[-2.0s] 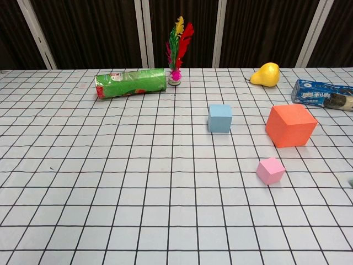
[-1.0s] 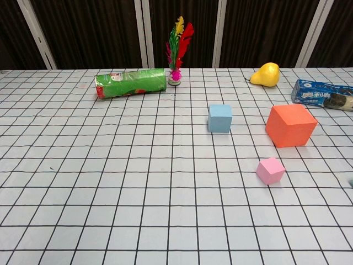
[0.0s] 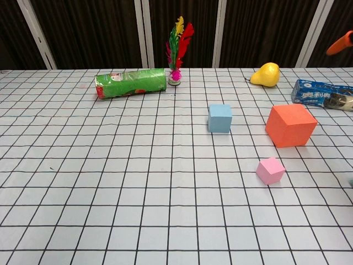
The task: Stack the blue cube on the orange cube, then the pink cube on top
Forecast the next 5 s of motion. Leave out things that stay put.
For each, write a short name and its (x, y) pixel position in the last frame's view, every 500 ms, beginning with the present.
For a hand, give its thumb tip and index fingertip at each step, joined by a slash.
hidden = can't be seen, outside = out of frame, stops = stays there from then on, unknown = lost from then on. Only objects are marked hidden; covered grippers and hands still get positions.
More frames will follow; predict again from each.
light blue cube: (220, 118) (220, 118) (220, 118) (220, 118) (220, 118) (220, 118) (220, 118) (219, 119) (222, 109) (239, 88) (275, 93)
right robot hand: (352, 94)/(328, 53) (279, 122)/(261, 87) (238, 108)/(233, 81) (226, 110)/(224, 84) (220, 115)/(219, 90) (218, 119)/(217, 95) (218, 123)/(217, 102) (217, 123)/(217, 105) (219, 112)/(219, 95) (239, 93)/(234, 72) (277, 99)/(266, 77)

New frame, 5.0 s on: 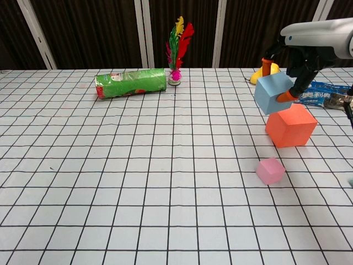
light blue cube: (275, 93) (277, 99) (288, 96) (294, 95) (296, 98) (298, 100) (296, 101) (297, 101) (297, 102) stops
right robot hand: (277, 99)/(266, 77) (281, 103)/(269, 83) (290, 99)/(280, 81) (297, 97)/(287, 80) (298, 100)/(289, 83) (300, 102)/(291, 85) (298, 103)/(289, 86) (299, 102)/(290, 86) (300, 103)/(291, 87) (301, 105)/(290, 88) (305, 107)/(286, 84)

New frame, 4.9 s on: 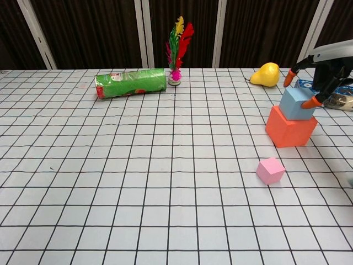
right robot hand: (303, 106)/(285, 86) (316, 110)/(290, 78) outside outside (352, 154)/(333, 110) (344, 171)/(306, 132) (318, 171)/(286, 138) (303, 174)/(276, 143) (293, 176)/(269, 149) (289, 180)/(266, 155) (285, 183)/(266, 161)

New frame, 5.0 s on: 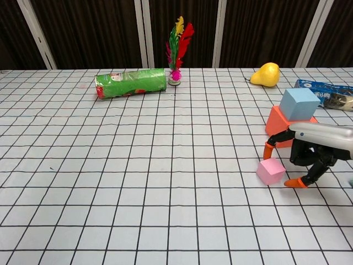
small pink cube: (271, 171) (275, 176) (281, 163) (302, 111) (320, 66) (298, 68) (298, 78) (302, 83) (305, 85) stops
right robot hand: (285, 183)/(266, 161) (281, 183)/(270, 166) (286, 171)/(276, 153) (308, 118)/(298, 99) (325, 71)/(318, 55) (302, 72)/(296, 57) (301, 81)/(295, 67) (306, 86)/(299, 72) (309, 88)/(302, 74) (308, 90)/(302, 76) (309, 90)/(296, 76)

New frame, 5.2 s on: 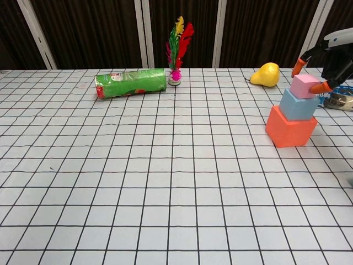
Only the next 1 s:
right robot hand: (310, 90)/(293, 76) (349, 95)/(318, 61) outside

